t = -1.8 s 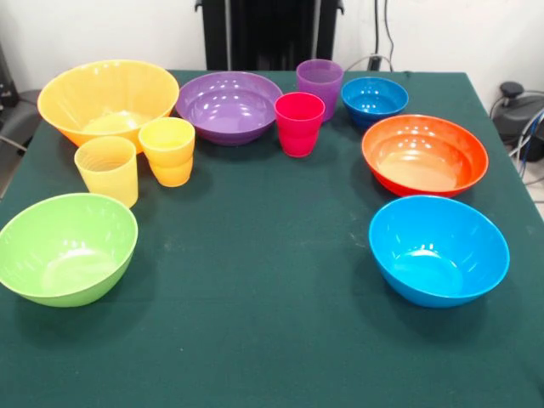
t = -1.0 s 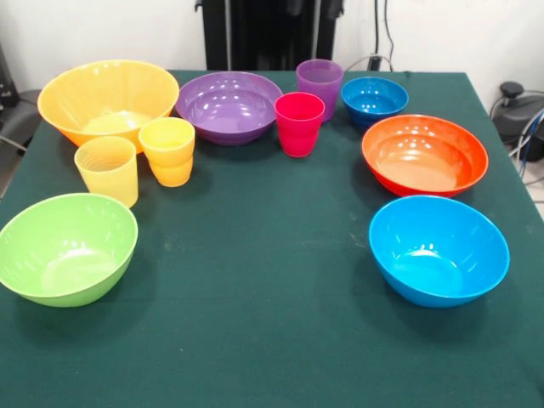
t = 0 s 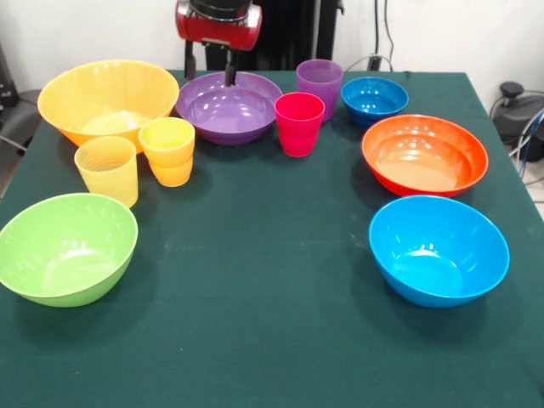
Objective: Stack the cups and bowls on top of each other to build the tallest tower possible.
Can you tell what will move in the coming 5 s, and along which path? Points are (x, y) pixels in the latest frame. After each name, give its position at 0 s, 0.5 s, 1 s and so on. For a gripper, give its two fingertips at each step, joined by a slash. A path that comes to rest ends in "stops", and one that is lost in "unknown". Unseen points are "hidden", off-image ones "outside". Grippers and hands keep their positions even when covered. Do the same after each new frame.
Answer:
red and black robot gripper: (190, 79)/(230, 85) (181, 91)/(222, 96) (171, 87)/(212, 92) (156, 98)/(197, 102) (133, 113)/(173, 117) (121, 117)/(161, 122) (123, 114)/(164, 118) (96, 88)/(139, 96) (86, 65)/(128, 74) (96, 55)/(137, 63) (107, 52)/(146, 58)

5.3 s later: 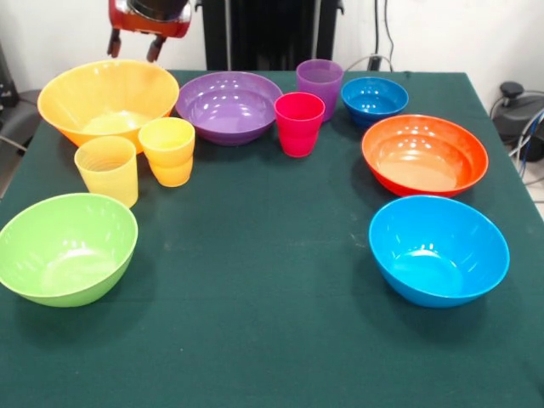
red and black robot gripper: (112, 57)/(151, 61) (129, 69)/(167, 72) (139, 76)/(175, 77) (148, 82)/(184, 83) (157, 90)/(193, 88) (166, 102)/(199, 99) (168, 106)/(201, 103) (168, 106)/(201, 103) (164, 107)/(198, 104) (162, 108)/(196, 105) (167, 111)/(201, 109)

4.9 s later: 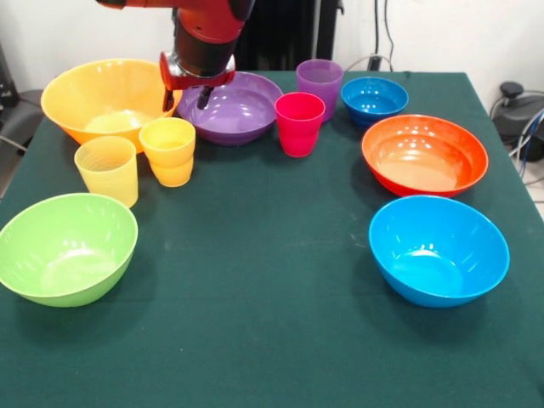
large yellow-orange bowl: (111, 105) (112, 105) (112, 105) (113, 105) (116, 108) (116, 108) (111, 112) (111, 121) (115, 133) stops
shallow purple bowl: (230, 108) (230, 108) (230, 108) (230, 108) (233, 111) (233, 112) (231, 115) (233, 119) (236, 121) stops
opaque yellow cup: (168, 151) (168, 151) (168, 151) (168, 151) (174, 151) (174, 151) (178, 152) (190, 160) (218, 186) stops
translucent ribbed yellow cup: (109, 172) (109, 172) (109, 172) (109, 172) (109, 172) (109, 172) (109, 174) (128, 187) (160, 212) stops
pink cup: (299, 124) (300, 124) (300, 124) (300, 124) (305, 125) (305, 125) (307, 127) (309, 127) stops
red and black robot gripper: (167, 110)/(201, 109) (167, 111)/(201, 110) (167, 111)/(201, 110) (168, 111)/(198, 110) (171, 111)/(186, 110) (172, 111)/(184, 111) (170, 112)/(183, 111) (171, 113)/(184, 111) (174, 115)/(189, 112) stops

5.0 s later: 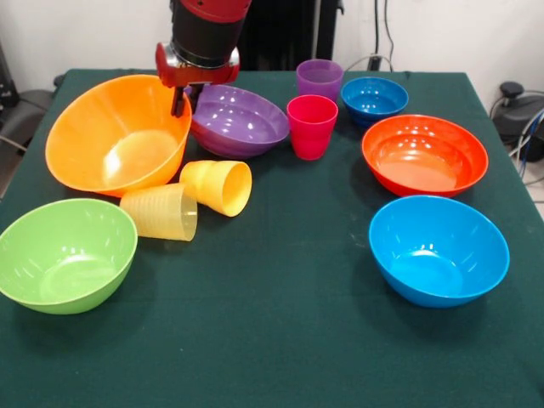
large yellow-orange bowl: (118, 135) (110, 147) (110, 147) (110, 147) (110, 147) (110, 147) (110, 147) (110, 147) (110, 147) (111, 146) (119, 140)
red and black robot gripper: (177, 116)/(191, 113) (166, 118)/(203, 116) (166, 121)/(203, 117) (166, 124)/(203, 121) (167, 126)/(205, 122) (167, 127)/(205, 124) (162, 130)/(201, 127) (146, 133)/(185, 130) (145, 133)/(184, 130) (146, 135)/(185, 132) (152, 146)/(191, 143)

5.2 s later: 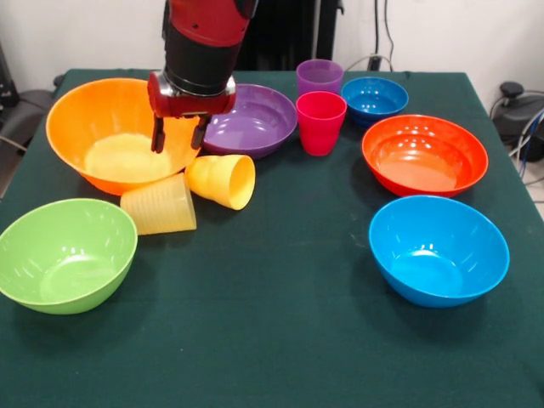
large yellow-orange bowl: (124, 136) (127, 140) (129, 147) (130, 150) (130, 150) (130, 150) (130, 150) (130, 150) (130, 150) (128, 149) (124, 148)
red and black robot gripper: (156, 152)/(196, 149) (160, 154)/(200, 150) (163, 147)/(203, 145) (166, 140)/(208, 138) (170, 137)/(212, 134) (177, 139)/(218, 136) (194, 144)/(234, 140) (193, 160)/(230, 155) (179, 174)/(213, 170) (164, 174)/(200, 170) (154, 173)/(189, 170)

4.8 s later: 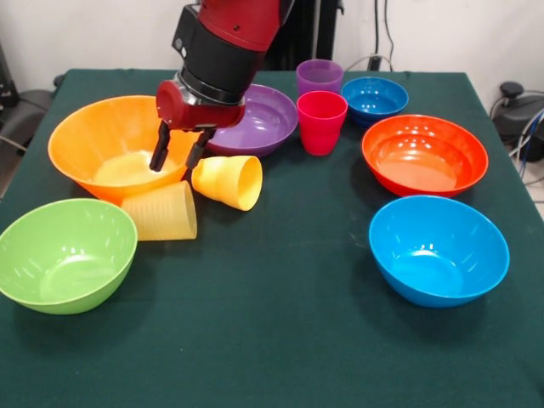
large yellow-orange bowl: (126, 149) (122, 147) (122, 141) (120, 140) (123, 139) (96, 143) stops
translucent ribbed yellow cup: (160, 212) (160, 208) (158, 212) (156, 213) (156, 212) (165, 221) (163, 219) (158, 207) (154, 198) stops
red and black robot gripper: (155, 170)/(190, 167) (153, 178)/(187, 174) (154, 188)/(187, 183) (150, 189)/(184, 183) (153, 187)/(186, 183) (173, 184)/(181, 183) (173, 184)/(186, 182) (165, 172)/(178, 171) (158, 158)/(190, 157) (155, 150)/(192, 152) (145, 142)/(183, 144)

